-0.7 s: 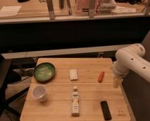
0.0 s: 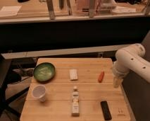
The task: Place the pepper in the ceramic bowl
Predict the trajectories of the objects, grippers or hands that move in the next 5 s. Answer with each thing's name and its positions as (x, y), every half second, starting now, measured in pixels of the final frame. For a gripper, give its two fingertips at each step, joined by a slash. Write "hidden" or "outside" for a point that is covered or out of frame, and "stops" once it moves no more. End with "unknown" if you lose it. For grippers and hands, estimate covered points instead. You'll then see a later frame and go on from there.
robot's right gripper: (116, 87)/(111, 70) (116, 87)/(111, 70) (116, 87)/(111, 70) (115, 87)/(111, 70) (112, 86)/(106, 70) (110, 85)/(104, 70) (108, 85)/(101, 70) (107, 84)/(100, 71) (106, 85)/(99, 71) (103, 84)/(96, 71) (99, 84)/(91, 72)

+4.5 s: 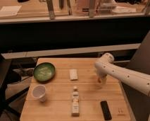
robot's right gripper: (103, 84)/(96, 71) (99, 84)/(91, 72) (97, 84)/(88, 72) (93, 83)/(84, 72) (92, 82)/(83, 71) (92, 81)/(83, 70) (91, 80)/(81, 70) (90, 80)/(80, 69) (89, 79)/(79, 70) (86, 79)/(77, 70) (95, 81)/(85, 70)

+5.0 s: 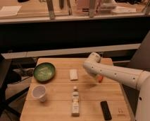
red pepper: (101, 77) (99, 76) (98, 76) (96, 75) (94, 75) (92, 74) (90, 74) (89, 73) (87, 73) (85, 72) (83, 72)
robot's right gripper: (95, 81)/(85, 70) (108, 84)/(98, 73) (114, 85)/(103, 74) (111, 83)/(100, 73) (110, 84)/(99, 73) (108, 84)/(98, 74) (105, 83)/(96, 75) (98, 80)/(94, 77) (92, 77)/(91, 76) (88, 76)/(87, 75) (83, 75)/(82, 74)

